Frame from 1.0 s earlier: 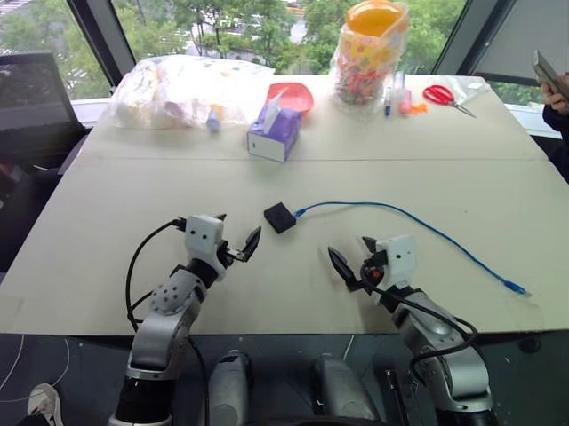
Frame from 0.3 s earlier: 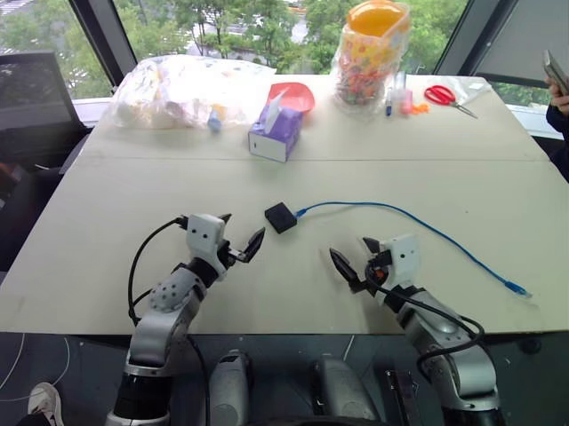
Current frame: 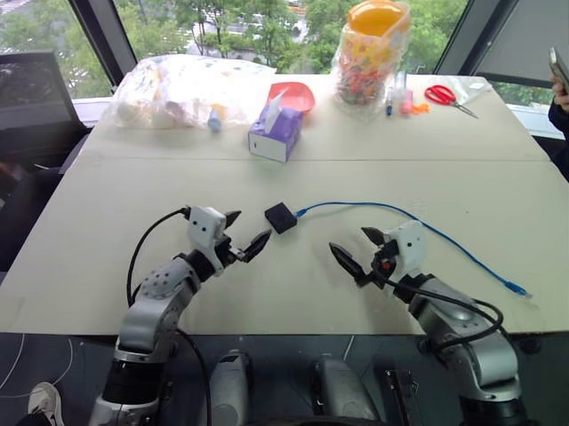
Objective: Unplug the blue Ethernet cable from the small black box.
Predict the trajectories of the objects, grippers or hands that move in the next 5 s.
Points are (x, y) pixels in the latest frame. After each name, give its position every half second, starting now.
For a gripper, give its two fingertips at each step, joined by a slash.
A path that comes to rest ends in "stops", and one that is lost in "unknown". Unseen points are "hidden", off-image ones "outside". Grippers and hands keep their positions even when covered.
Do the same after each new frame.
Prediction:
small black box: (280, 217) (280, 217) (279, 217) (281, 207) (292, 182) (297, 170) (291, 178) (287, 185) (277, 189) (279, 178) (279, 174)
blue Ethernet cable: (418, 222) (418, 222) (418, 222) (419, 221) (423, 220) (423, 224) (419, 228) (416, 231) (413, 232) (407, 236) (405, 240)
left gripper: (242, 211)/(271, 230) (250, 206)/(273, 229) (243, 193)/(266, 216) (238, 191)/(263, 212) (252, 190)/(274, 211) (270, 185)/(288, 205) (284, 184)/(294, 200) (295, 184)/(298, 196) (286, 188)/(289, 201) (288, 179)/(290, 189) (288, 177)/(290, 186)
right gripper: (329, 242)/(361, 228) (318, 229)/(333, 196) (305, 227)/(302, 193) (307, 221)/(300, 196) (314, 189)/(310, 185) (316, 173)/(315, 181) (311, 180)/(311, 189) (307, 186)/(308, 195) (296, 204)/(312, 160) (300, 195)/(308, 176) (299, 191)/(303, 183)

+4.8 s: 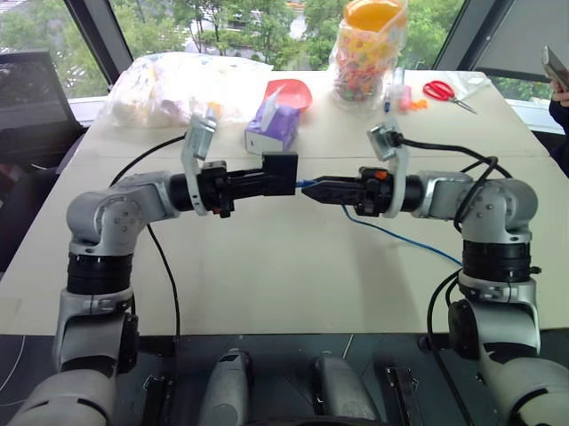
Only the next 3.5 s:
small black box: (279, 173) (280, 176) (276, 180) (272, 183) (268, 187) (307, 185) (315, 197) (297, 203)
blue Ethernet cable: (405, 239) (405, 241) (409, 243) (413, 244) (418, 246) (448, 222) (447, 228) (447, 231)
left gripper: (288, 176)/(290, 185) (288, 178)/(290, 188) (284, 181)/(286, 191) (280, 185)/(282, 196) (276, 188)/(277, 200) (312, 184)/(316, 194) (317, 194)/(322, 205) (296, 196)/(314, 217)
right gripper: (300, 191)/(305, 182) (297, 192)/(301, 185) (303, 193)/(307, 186) (313, 194)/(316, 187) (322, 194)/(325, 187) (364, 163)/(365, 158) (340, 177)/(370, 153) (353, 194)/(382, 178)

